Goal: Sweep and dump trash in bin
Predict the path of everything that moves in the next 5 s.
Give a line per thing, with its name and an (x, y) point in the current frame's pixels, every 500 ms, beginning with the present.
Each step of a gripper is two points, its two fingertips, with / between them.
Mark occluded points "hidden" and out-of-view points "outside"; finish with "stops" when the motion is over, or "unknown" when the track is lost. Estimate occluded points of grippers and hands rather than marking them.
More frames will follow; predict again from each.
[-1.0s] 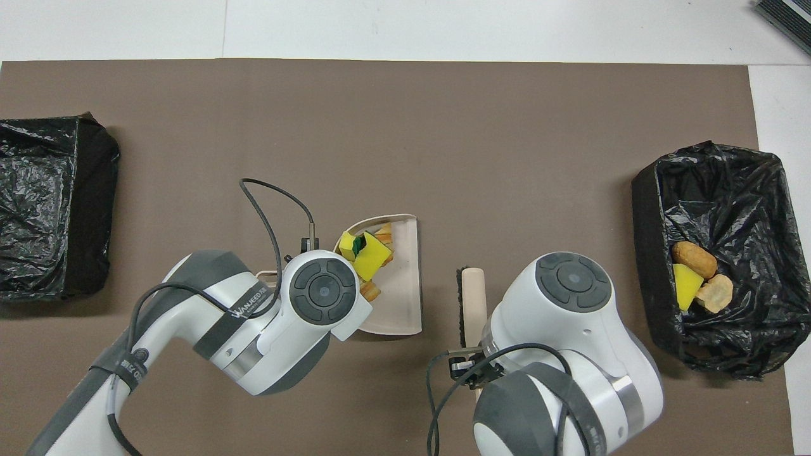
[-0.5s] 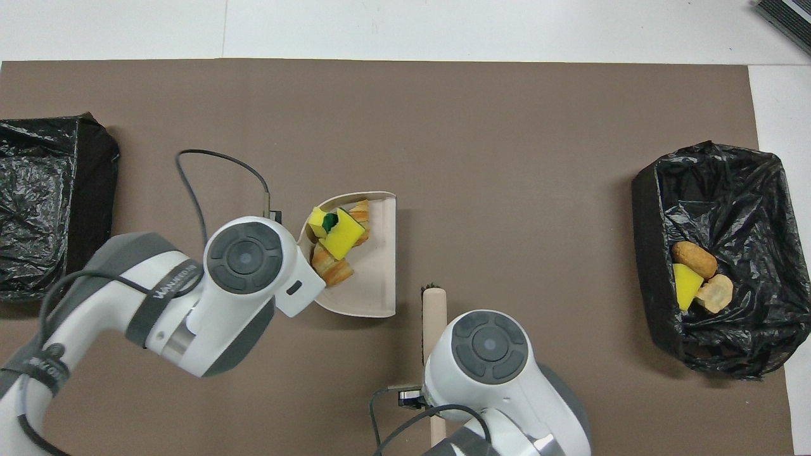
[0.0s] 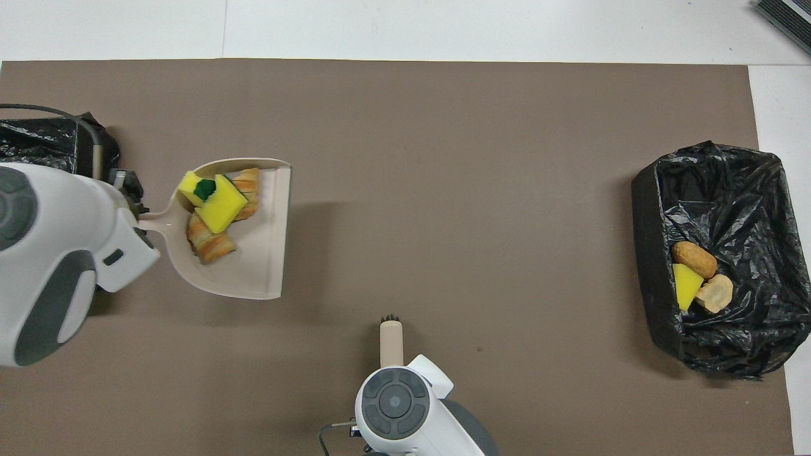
beige dustpan: (223, 228) (82, 208) (20, 207) (3, 209) hidden hidden (23, 213) (155, 198) (279, 203) (340, 212) (367, 220)
beige hand brush: (393, 393) (377, 402) (369, 393) (365, 387) stops
large yellow sponge piece: (222, 204) (83, 186) hidden hidden (28, 221) (46, 242) hidden (46, 242) stops
small yellow-green sponge piece: (196, 189) (48, 172) hidden hidden hidden (22, 209) hidden hidden (22, 209) stops
striped croissant: (209, 238) (77, 224) hidden hidden (5, 245) (8, 248) hidden (8, 248) stops
bread piece: (245, 193) (111, 174) (31, 172) (18, 182) (42, 196) (53, 201) hidden hidden (53, 201) stops
robot's left gripper: (129, 229)/(130, 209) outside outside outside outside outside outside (77, 226)/(72, 208) (233, 249)/(220, 236) (328, 272)/(311, 266) (370, 278)/(354, 276)
robot's right gripper: (398, 430)/(384, 431) (383, 442)/(369, 443) (376, 430)/(362, 431) (374, 420)/(360, 422) (391, 411)/(343, 418) (455, 340)/(401, 347) (562, 258)/(510, 272) (645, 226)/(591, 239) (746, 206)/(684, 213) outside/(765, 210) outside/(752, 210)

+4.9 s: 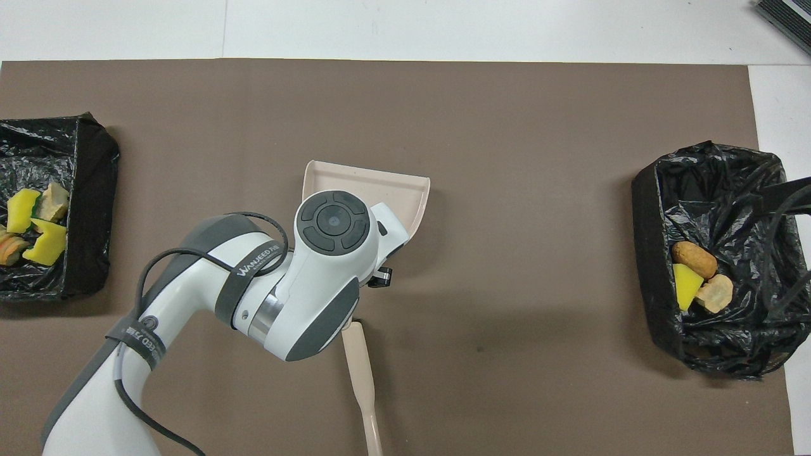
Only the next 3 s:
beige dustpan: (362, 218) (378, 225) (381, 236) stops
robot's left gripper: (360, 279)/(343, 276) (382, 277)/(365, 276) (387, 286)/(370, 285) (387, 275)/(350, 275) (299, 246)/(243, 241) (151, 202)/(83, 191) (119, 218)/(49, 203)
robot's right gripper: outside/(758, 209) (802, 214)/(733, 209) (785, 213)/(716, 212) (784, 213)/(716, 213) (775, 221)/(706, 219) stops

